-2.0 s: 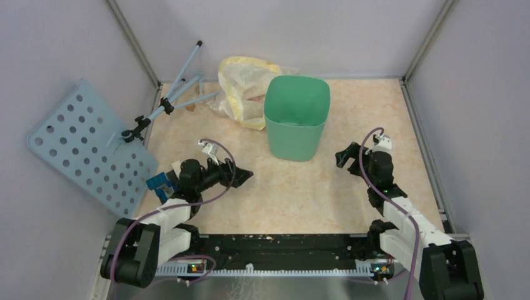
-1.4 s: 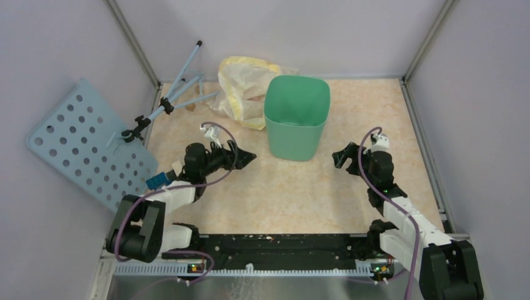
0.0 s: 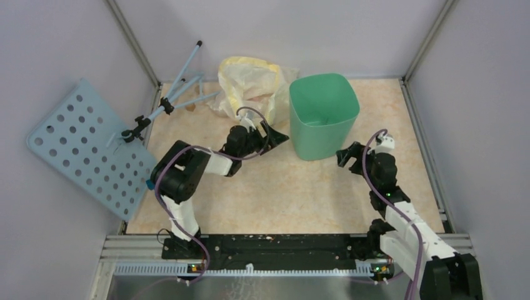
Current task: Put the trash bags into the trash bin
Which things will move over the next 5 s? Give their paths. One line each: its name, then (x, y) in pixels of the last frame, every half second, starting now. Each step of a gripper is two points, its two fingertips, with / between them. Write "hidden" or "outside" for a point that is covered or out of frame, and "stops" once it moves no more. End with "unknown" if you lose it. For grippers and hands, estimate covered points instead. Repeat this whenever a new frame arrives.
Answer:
green trash bin: (323, 114) (323, 114) (323, 114) (323, 114) (323, 114) (322, 113) (323, 107) (336, 97) (344, 92) stops
translucent yellow-rimmed trash bag: (253, 91) (253, 91) (254, 91) (254, 91) (254, 105) (252, 119) (251, 128) (252, 131) (252, 137) (248, 140) (248, 142)
pink trash bag: (258, 99) (258, 99) (258, 99) (258, 99) (252, 111) (247, 123) (242, 132) (242, 137) (241, 142) (239, 144) (237, 145)
robot's left gripper: (276, 143)/(287, 136) (226, 110)/(242, 103) (223, 105)/(239, 98) (233, 99)/(233, 99) (231, 117)/(231, 117) (231, 150)/(231, 150) (233, 163)/(233, 163) (235, 170)/(235, 170) (235, 175)/(235, 175) (235, 178)/(235, 178) (235, 180)/(235, 180)
robot's right gripper: (338, 151)/(356, 156) (344, 149)/(362, 154) (343, 150)/(361, 155) (339, 151)/(356, 154) (313, 164)/(327, 158) (295, 159)/(305, 156) (294, 133)/(297, 133) (318, 123)/(322, 125) (288, 141)/(302, 140) (264, 144)/(284, 141) (286, 142)/(304, 141)

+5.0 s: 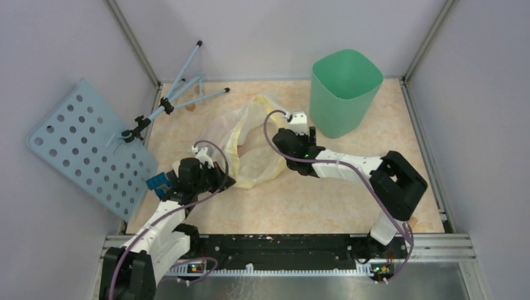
translucent yellow-rimmed trash bag: (248, 143) (256, 142) (263, 144) (265, 144) (266, 144) (267, 144) (268, 144) (269, 144) (268, 144) stops
pink trash bag: (237, 145) (243, 146) (248, 147) stops
robot's left gripper: (234, 180)/(234, 180) (235, 182)/(235, 182) (230, 180)/(242, 178) (210, 161)/(230, 157) (217, 155)/(233, 154) (226, 150)/(226, 150) (228, 148)/(228, 148) (227, 148)/(227, 148) (225, 146)/(225, 146) (223, 141)/(223, 141) (222, 140)/(222, 140)
robot's right gripper: (291, 141)/(309, 140) (317, 144)/(333, 146) (324, 148)/(324, 148) (322, 147)/(322, 147) (319, 146)/(319, 146) (312, 144)/(326, 144) (281, 149)/(286, 148) (258, 148)/(263, 147) (258, 142)/(264, 142) (250, 142)/(258, 141) (247, 144)/(255, 143)

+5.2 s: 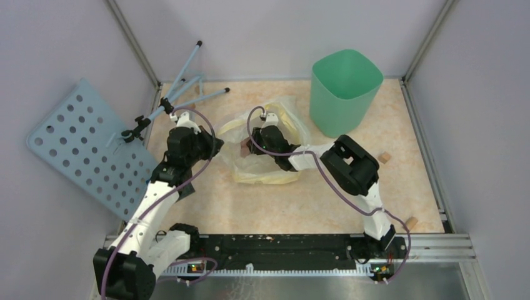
translucent yellow-rimmed trash bag: (264, 143) (265, 143) (266, 145) (268, 147) (269, 160) (269, 161) (262, 147) (244, 103) (242, 97) (244, 106) (244, 107)
pink trash bag: (248, 147) (252, 143) (264, 136) (270, 144) (269, 149) (305, 123) (338, 130) (316, 146) (290, 162) (291, 174) (316, 181)
robot's left gripper: (222, 140)/(222, 140) (221, 141)/(221, 141) (215, 136)/(215, 136) (211, 136)/(211, 136) (209, 141)/(209, 141) (207, 143)/(207, 143) (214, 101)/(214, 101) (191, 44)/(191, 44) (182, 66)/(188, 59) (163, 93)/(184, 78) (196, 115)/(213, 110)
robot's right gripper: (248, 143)/(252, 143) (253, 139)/(253, 139) (270, 127)/(270, 127) (286, 131)/(286, 131) (280, 142)/(280, 142) (337, 111)/(337, 111) (352, 127)/(352, 127) (335, 136)/(335, 136) (297, 152)/(297, 152) (307, 160)/(315, 160) (319, 166)/(338, 166)

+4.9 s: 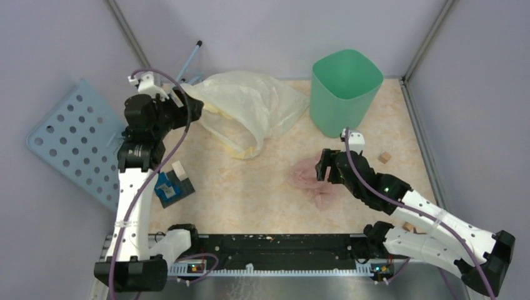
pink trash bag: (316, 181) (316, 179) (316, 177) (316, 176) (316, 175) (315, 174) (311, 175) (305, 175) (298, 174) (291, 174) (287, 172)
robot's left gripper: (182, 108)/(202, 101) (253, 139)/(265, 141) (269, 178)/(287, 186) (275, 184)/(292, 188) (277, 186)/(294, 186) (284, 179)/(300, 177) (294, 171)/(294, 171) (282, 170)/(282, 170) (277, 172)/(277, 172) (273, 172)/(273, 172) (267, 170)/(267, 170)
robot's right gripper: (317, 166)/(335, 166) (326, 172)/(343, 175) (328, 188)/(344, 193) (321, 191)/(335, 195) (321, 191)/(334, 194) (319, 191)/(333, 194) (321, 193)/(335, 196) (330, 188)/(345, 192) (299, 193)/(316, 187) (299, 203)/(316, 199) (301, 199)/(318, 196)

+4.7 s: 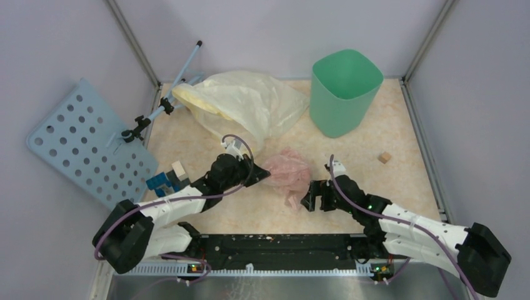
pink trash bag: (287, 174) (287, 171) (283, 166) (280, 165) (284, 169) (292, 178) (280, 179) (281, 180) (282, 180) (282, 179) (288, 175)
robot's left gripper: (269, 172)/(269, 172) (268, 170)/(268, 170) (263, 169)/(263, 169) (243, 163)/(243, 163) (235, 160)/(246, 157) (239, 154)/(258, 152) (251, 178)/(264, 178) (251, 197)/(262, 194) (256, 197)/(258, 197) (258, 190)/(258, 189) (259, 172)/(260, 172)
robot's right gripper: (302, 200)/(320, 198) (297, 200)/(313, 197) (304, 190)/(304, 190) (328, 186)/(328, 186) (337, 186)/(337, 186) (332, 184)/(332, 184) (312, 188)/(328, 187) (310, 170)/(333, 169) (305, 173)/(324, 171) (298, 187)/(313, 183) (312, 183)/(312, 183)

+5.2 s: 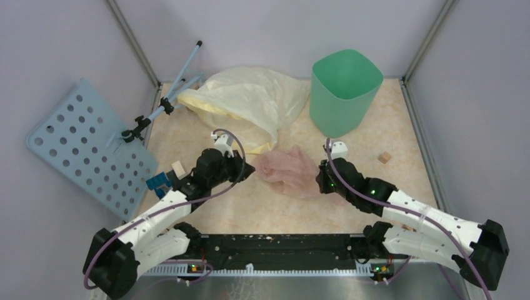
pink trash bag: (293, 173) (295, 173) (296, 173) (296, 175) (295, 176) (294, 178) (314, 177) (305, 174) (296, 171) (287, 169) (286, 170)
robot's left gripper: (253, 168)/(254, 168) (246, 173)/(263, 176) (251, 174)/(267, 177) (255, 193)/(266, 184) (258, 188)/(266, 177) (263, 174)/(263, 174) (252, 166)/(252, 166) (259, 174)/(264, 174) (272, 178)/(284, 192) (282, 183)/(295, 199) (274, 177)/(274, 177)
robot's right gripper: (317, 178)/(317, 178) (318, 175)/(318, 175) (318, 178)/(318, 178) (316, 179)/(316, 179) (314, 179)/(314, 179) (317, 184)/(317, 184) (341, 176)/(341, 176) (325, 178)/(325, 178) (306, 164)/(306, 164) (291, 162)/(291, 162) (296, 157)/(300, 158)

